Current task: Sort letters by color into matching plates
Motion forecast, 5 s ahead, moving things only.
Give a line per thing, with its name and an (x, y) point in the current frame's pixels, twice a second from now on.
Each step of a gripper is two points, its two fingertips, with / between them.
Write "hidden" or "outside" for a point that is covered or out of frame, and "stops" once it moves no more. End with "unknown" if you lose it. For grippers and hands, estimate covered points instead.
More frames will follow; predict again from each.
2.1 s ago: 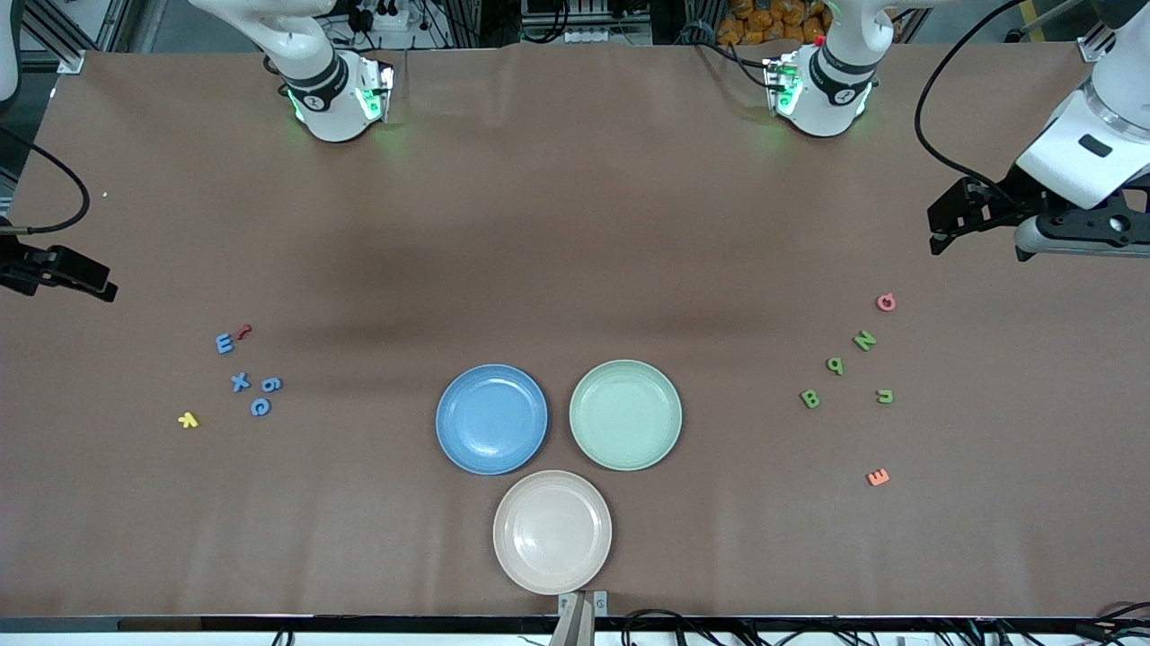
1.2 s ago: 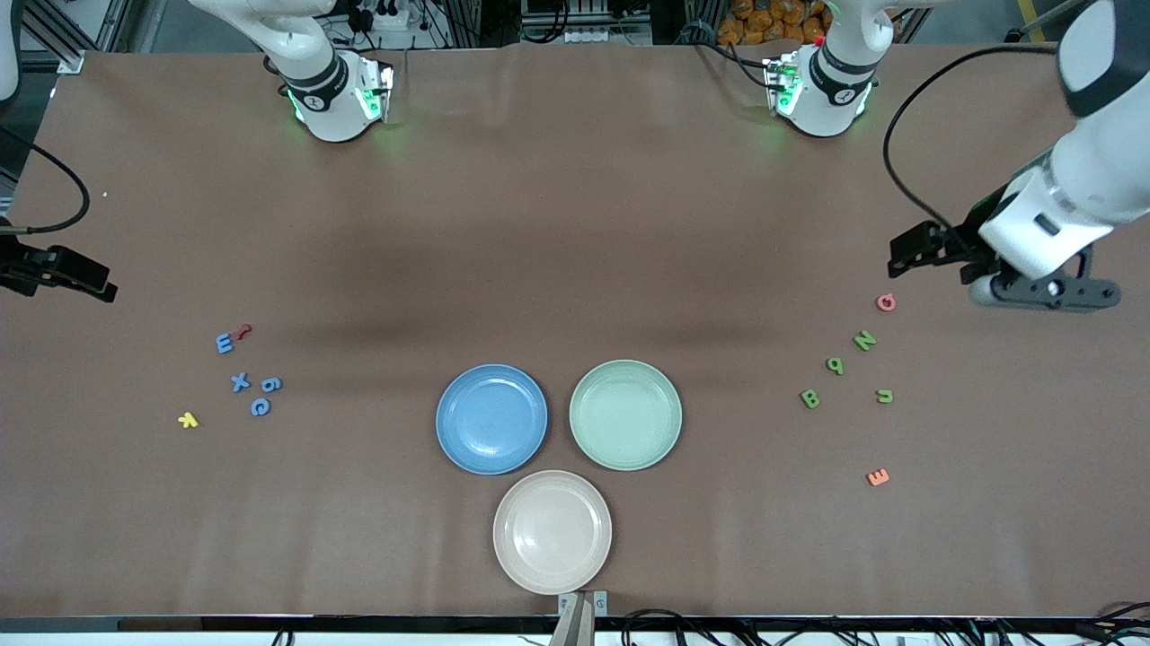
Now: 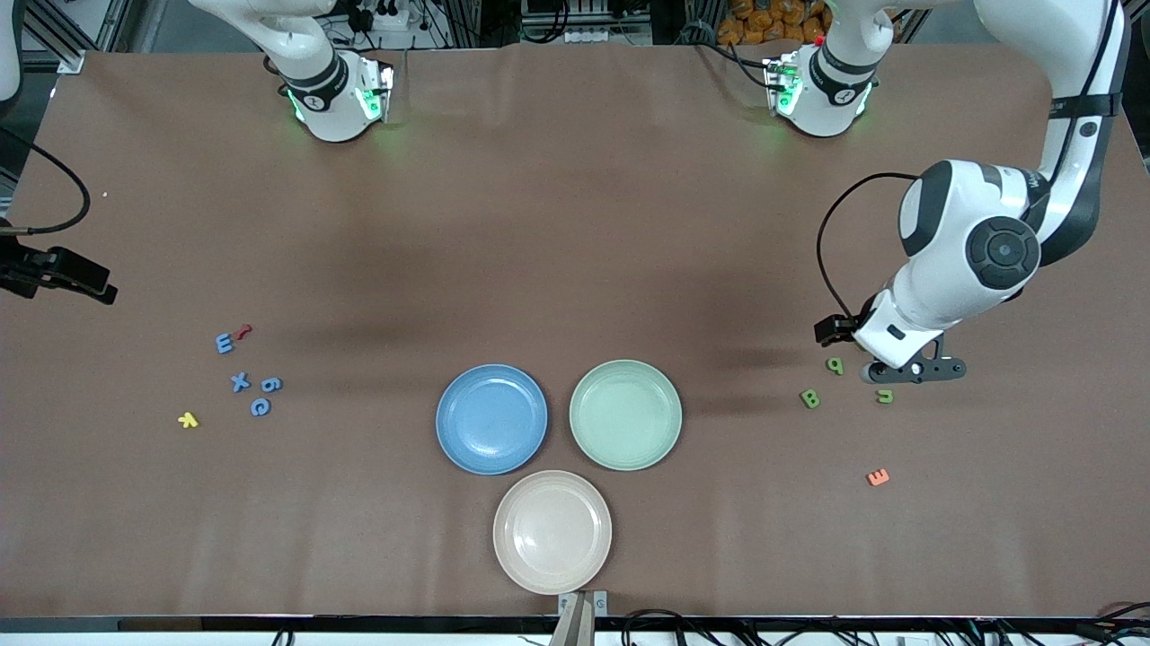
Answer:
robot's left gripper: (825, 343)/(880, 339) (819, 339)/(872, 336) (816, 348)/(868, 345) (812, 355)/(861, 353) (813, 365)/(861, 362) (810, 366)/(857, 364) (807, 368)/(853, 366) (815, 369)/(861, 366) (814, 369)/(859, 366) (811, 364)/(857, 361) (821, 367)/(846, 364)
robot's right gripper: (39, 292)/(112, 297) (71, 308)/(138, 313) (116, 331)/(175, 337) (139, 339)/(194, 341) (171, 365)/(224, 354) (196, 380)/(243, 361) (214, 387)/(259, 368) (220, 391)/(264, 371) (228, 388)/(258, 374) (229, 385)/(245, 377) (229, 385)/(244, 378)

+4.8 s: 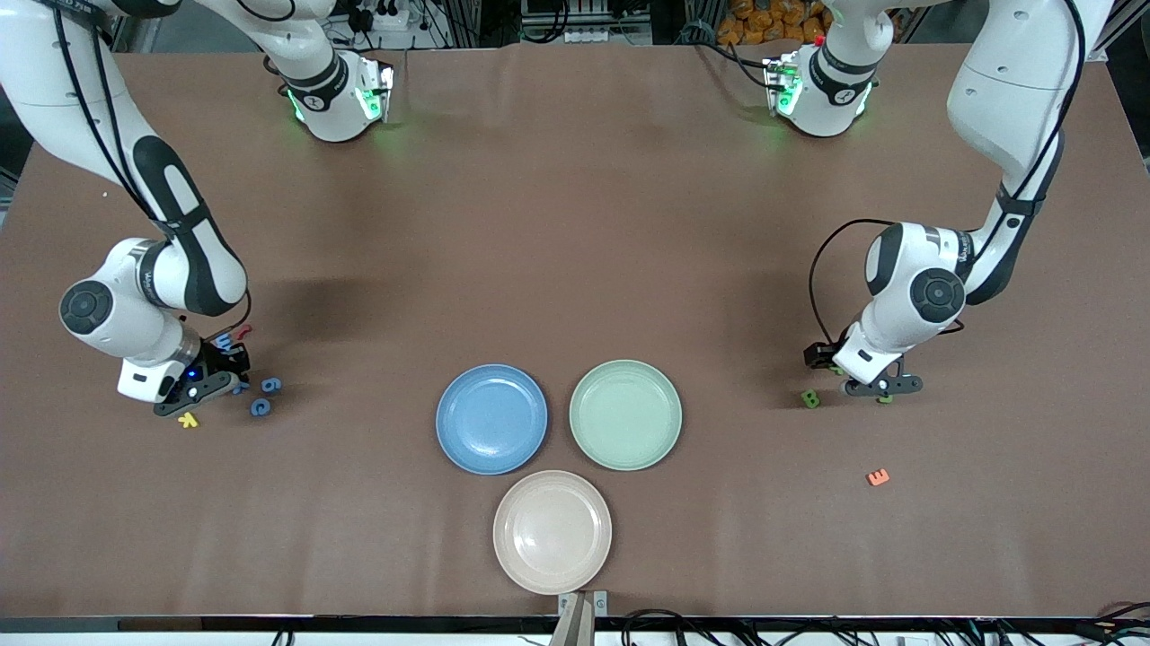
blue letter X: (239, 384) (239, 384) (238, 385) (233, 390) (233, 395) (266, 400) (324, 408) (383, 415) hidden hidden (485, 418)
green letter P: hidden (837, 366) hidden (774, 377) hidden hidden hidden hidden hidden hidden hidden
robot's left gripper: (813, 365)/(854, 362) (827, 367)/(839, 365) (818, 378)/(831, 375) (777, 380)/(789, 377) (723, 378)/(735, 374) (667, 379)/(679, 373) (650, 390)/(662, 384) (640, 390)/(651, 384) (640, 389)/(651, 383) (625, 380)/(636, 375) (621, 392)/(634, 385)
robot's right gripper: (228, 386)/(244, 378) (230, 385)/(243, 378) (230, 385)/(243, 378) (224, 390)/(238, 384) (218, 392)/(232, 385) (255, 401)/(269, 396) (309, 408)/(323, 405) (384, 410)/(399, 410) (444, 414)/(458, 413) (474, 411)/(489, 411) (453, 416)/(497, 413)

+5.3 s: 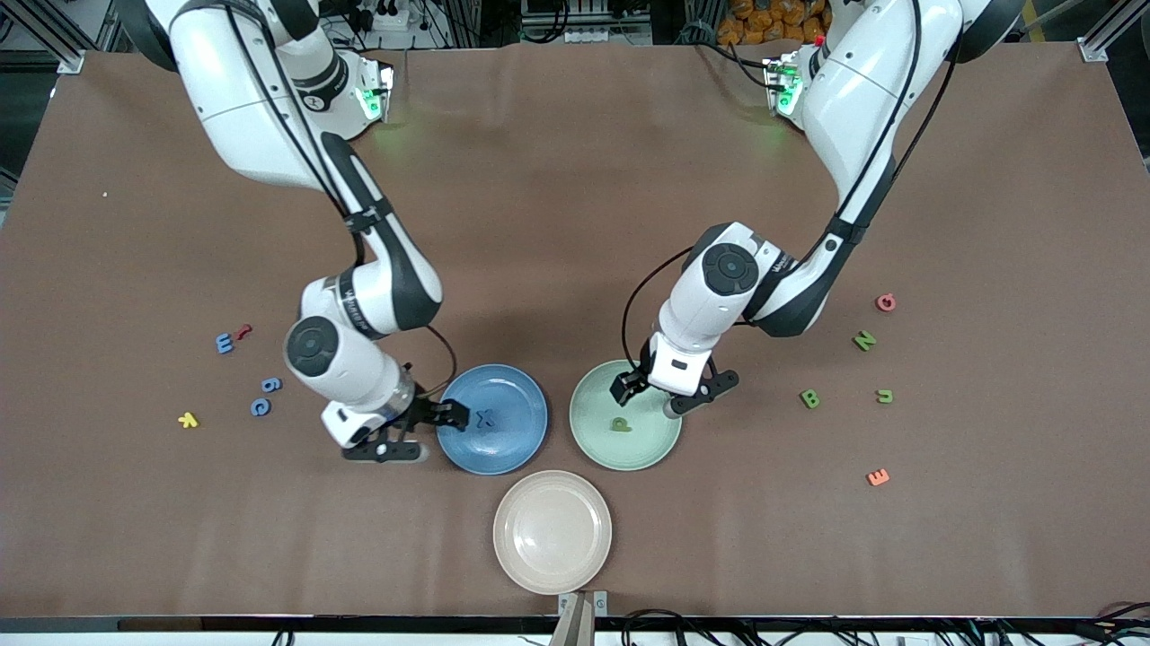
robot's left gripper: (621, 402)/(652, 387) (660, 423)/(701, 400) (739, 413)/(782, 389) (782, 406)/(821, 380) (811, 402)/(851, 376) (851, 398)/(899, 387) stops
robot's right gripper: (417, 427)/(464, 426) (324, 437)/(373, 432) (241, 432)/(290, 424) (214, 427)/(262, 423) (217, 417)/(262, 417) (226, 410)/(270, 411) (237, 408)/(271, 409) (246, 410)/(264, 411) (249, 412)/(266, 412) (254, 414)/(270, 414) (308, 423)/(326, 423)

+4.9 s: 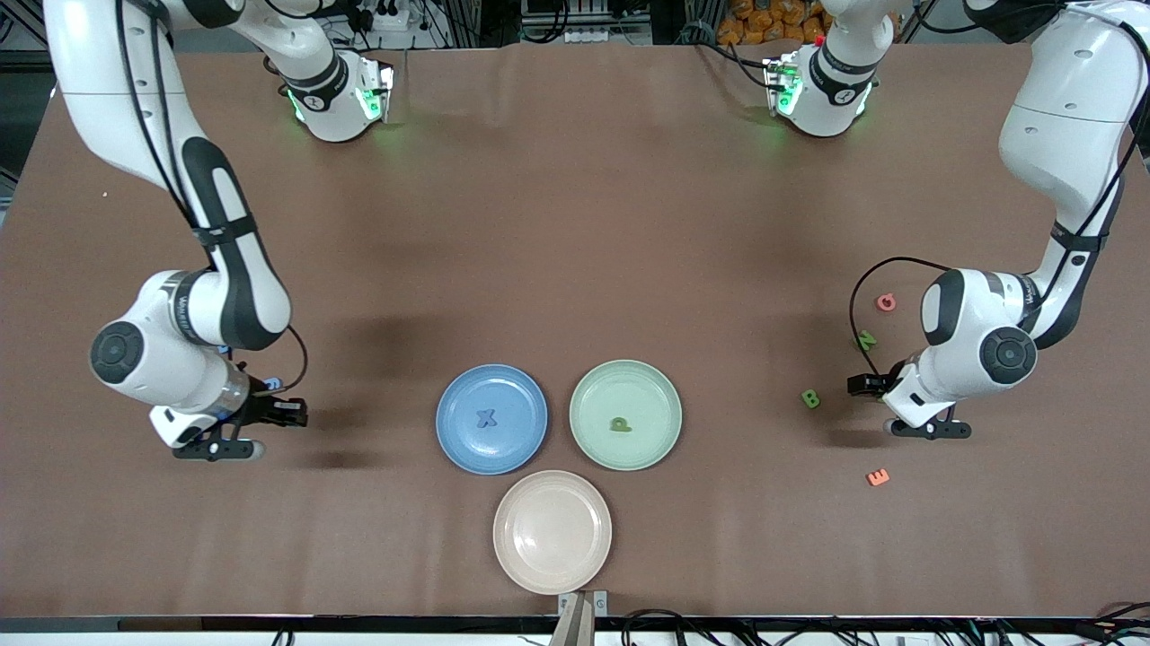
robot's left gripper: (855, 391)/(901, 392) (861, 392)/(907, 394) (863, 394)/(910, 396) (868, 397)/(904, 398) (877, 401)/(891, 401) (872, 404)/(886, 404) (839, 414)/(852, 412) (786, 411)/(799, 408) (740, 404)/(752, 399) (698, 401)/(710, 396) (657, 397)/(669, 391)
robot's right gripper: (287, 421)/(305, 421) (363, 425)/(382, 422) (442, 417)/(460, 411) (466, 421)/(494, 410) (424, 428)/(471, 410) (327, 436)/(375, 416) (253, 412)/(303, 396) (233, 408)/(282, 395) (245, 393)/(291, 382) (246, 388)/(291, 377) (258, 386)/(276, 380)

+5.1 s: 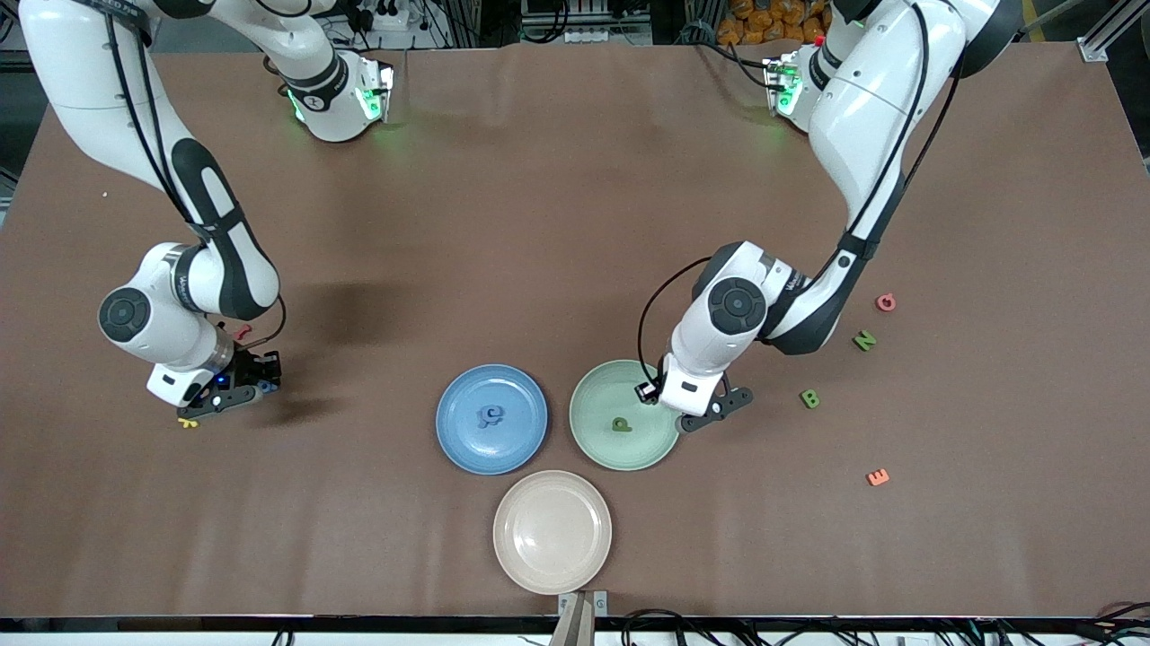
blue lowercase letter g: (271, 384) (275, 388) (301, 399) (356, 410) (428, 410) (459, 404) (470, 396) (480, 389) stops
robot's left gripper: (652, 401)/(664, 395) (648, 419)/(659, 412) (645, 432)/(677, 412) (687, 445)/(728, 423) (732, 446)/(776, 429) (782, 442)/(823, 420) (798, 434)/(834, 406) (796, 426)/(830, 398) (790, 415)/(823, 387) (796, 411)/(816, 395) (800, 407)/(810, 399)
robot's right gripper: (258, 386)/(276, 380) (265, 388)/(282, 382) (292, 397)/(309, 393) (352, 408)/(370, 406) (419, 411)/(437, 409) (468, 399)/(488, 396) (440, 402)/(485, 392) (351, 421)/(399, 409) (271, 422)/(319, 410) (202, 411)/(249, 399) (159, 383)/(206, 381)

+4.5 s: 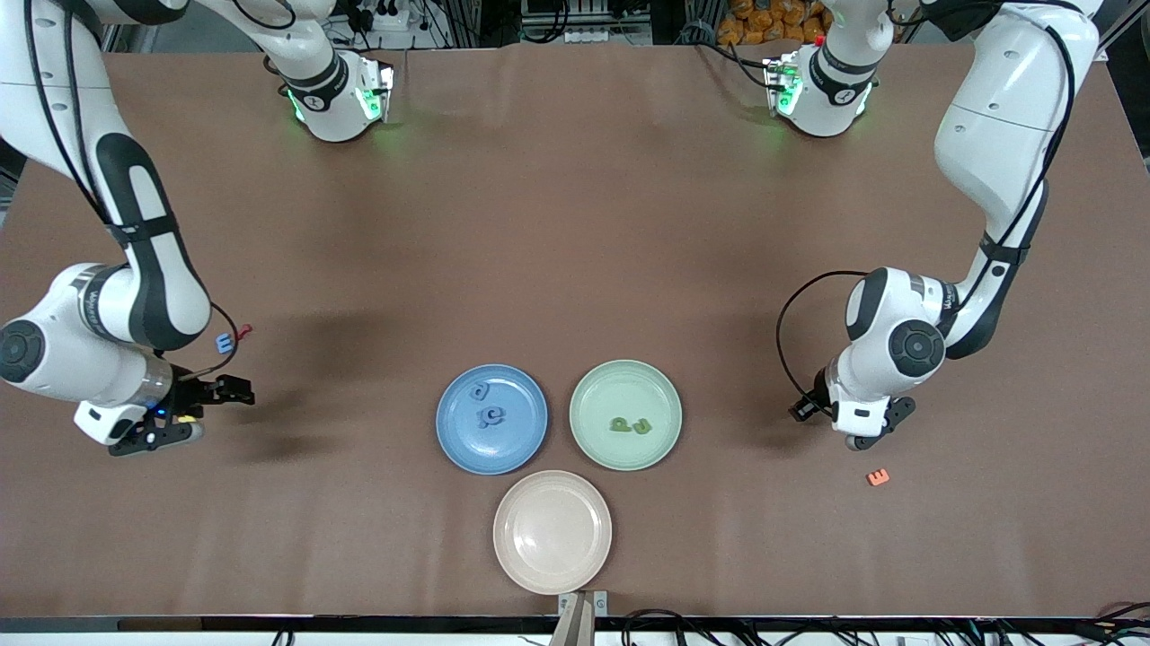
robot's left gripper: (796, 412)/(817, 394) (800, 407)/(810, 399) (791, 415)/(801, 407) (736, 409)/(748, 401) (669, 383)/(681, 375) (638, 372)/(650, 364) (608, 375)/(620, 369) (617, 385)/(650, 366) (657, 386)/(698, 361) (715, 369)/(761, 353) (778, 363)/(828, 349)
robot's right gripper: (204, 412)/(251, 400) (160, 385)/(207, 381) (160, 362)/(201, 377) (173, 351)/(201, 383) (197, 347)/(218, 381) (209, 335)/(230, 368) (219, 332)/(236, 358) (222, 339)/(232, 352) (216, 344)/(230, 353) (206, 366)/(226, 368) (236, 386)/(258, 382)

